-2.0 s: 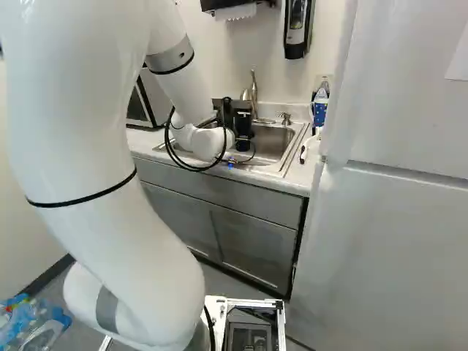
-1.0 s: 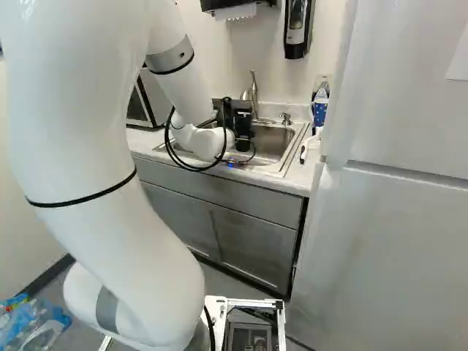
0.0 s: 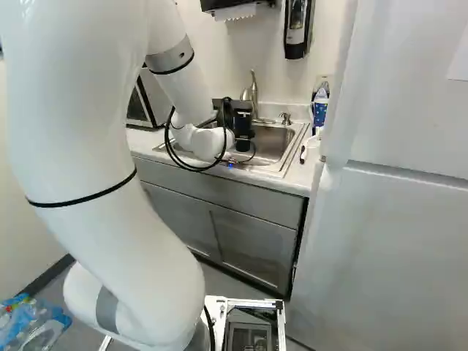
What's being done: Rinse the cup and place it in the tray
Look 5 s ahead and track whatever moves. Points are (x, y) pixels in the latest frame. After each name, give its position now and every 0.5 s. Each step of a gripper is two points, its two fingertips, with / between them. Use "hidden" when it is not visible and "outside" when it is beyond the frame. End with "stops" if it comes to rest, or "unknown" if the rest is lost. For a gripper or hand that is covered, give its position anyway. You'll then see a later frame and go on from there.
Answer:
dark blue cup: (239, 124) (239, 124) (239, 124) (239, 124) (234, 125) (226, 123) (216, 118) (209, 111) (206, 108) (203, 106) (200, 105)
black robot gripper: (230, 123)/(249, 124) (230, 123)/(249, 124) (230, 123)/(249, 124) (230, 123)/(249, 124) (225, 124)/(244, 125) (217, 122)/(235, 123) (206, 118)/(224, 118) (199, 110)/(218, 111) (197, 106)/(214, 109) (195, 103)/(211, 108) (193, 101)/(208, 108)

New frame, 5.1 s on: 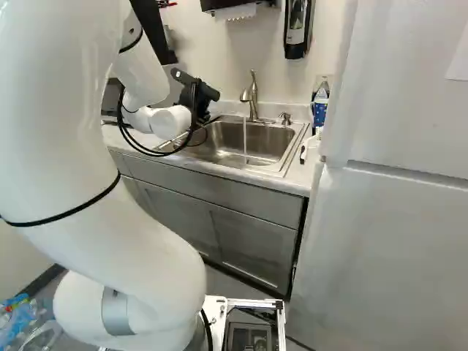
dark blue cup: (200, 105) (201, 106) (202, 108) (203, 110) (203, 112) (203, 114) (203, 115) (203, 115) (203, 114) (203, 112) (203, 109)
black robot gripper: (192, 100)/(208, 108) (195, 100)/(207, 111) (198, 100)/(207, 115) (201, 101)/(206, 118) (203, 103)/(204, 121) (205, 105)/(202, 123) (205, 105)/(201, 123) (205, 105)/(201, 123) (205, 105)/(202, 123) (203, 103)/(204, 121) (201, 101)/(206, 118)

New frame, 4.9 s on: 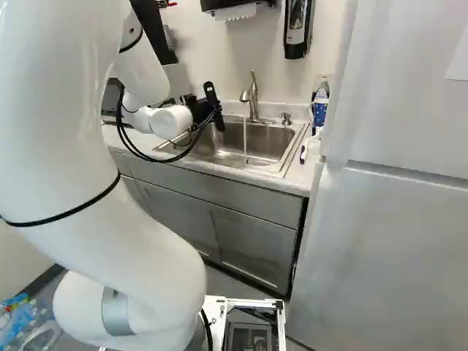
dark blue cup: (203, 110) (202, 108) (201, 106) (200, 104) (199, 103) (197, 103) (195, 102) (191, 100) (189, 99) (190, 104) (192, 109)
black robot gripper: (201, 101)/(206, 118) (198, 100)/(207, 116) (196, 100)/(207, 112) (193, 100)/(207, 109) (190, 101)/(207, 105) (188, 102)/(205, 103) (186, 102)/(203, 102) (182, 100)/(199, 100) (180, 99)/(198, 99) (182, 104)/(199, 104) (184, 109)/(200, 108)

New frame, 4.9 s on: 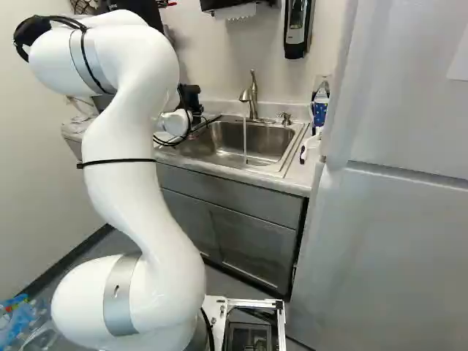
black robot gripper: (184, 109)/(200, 108) (184, 110)/(200, 109) (182, 110)/(203, 109) (181, 105)/(205, 104) (179, 99)/(207, 99) (178, 93)/(206, 92) (177, 85)/(205, 84) (178, 77)/(207, 76) (181, 69)/(210, 68) (182, 64)/(211, 63) (185, 63)/(214, 63)

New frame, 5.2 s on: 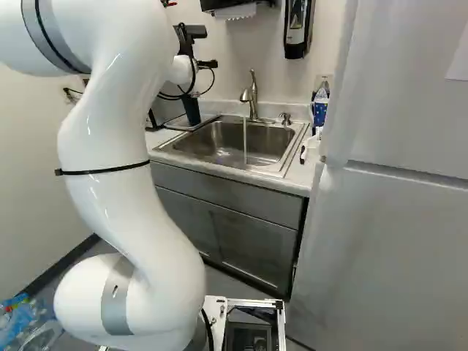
black robot gripper: (186, 63)/(216, 63) (192, 61)/(222, 61) (200, 61)/(230, 61) (209, 60)/(239, 61) (217, 60)/(247, 61) (223, 60)/(253, 61) (224, 62)/(254, 64) (223, 63)/(253, 65) stops

